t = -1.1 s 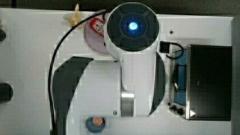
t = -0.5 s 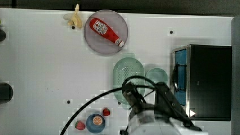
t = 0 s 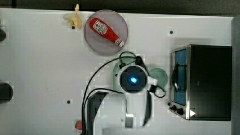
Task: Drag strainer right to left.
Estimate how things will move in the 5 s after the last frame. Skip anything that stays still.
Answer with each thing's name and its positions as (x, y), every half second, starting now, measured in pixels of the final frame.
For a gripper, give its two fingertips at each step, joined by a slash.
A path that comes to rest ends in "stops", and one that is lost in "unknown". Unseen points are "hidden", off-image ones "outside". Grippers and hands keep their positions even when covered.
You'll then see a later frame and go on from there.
green oval strainer: (129, 81) (129, 80) (129, 80) (127, 80) (117, 79) (104, 78) (92, 78) (76, 77) (64, 77) (56, 77) (48, 77)
gripper: (133, 89)/(124, 71) (124, 96)/(121, 81) (121, 84)/(119, 69) (116, 88)/(114, 73) (105, 88)/(103, 74) (96, 93)/(96, 78) (81, 86)/(82, 71) (66, 87)/(67, 72) (55, 86)/(56, 71) (45, 84)/(47, 69) (41, 86)/(42, 71)

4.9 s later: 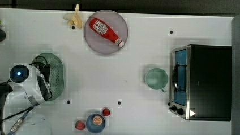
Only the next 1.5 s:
gripper: (41, 86)/(42, 70) (45, 89)/(43, 74) (79, 64)/(68, 42) (186, 87)/(176, 59)

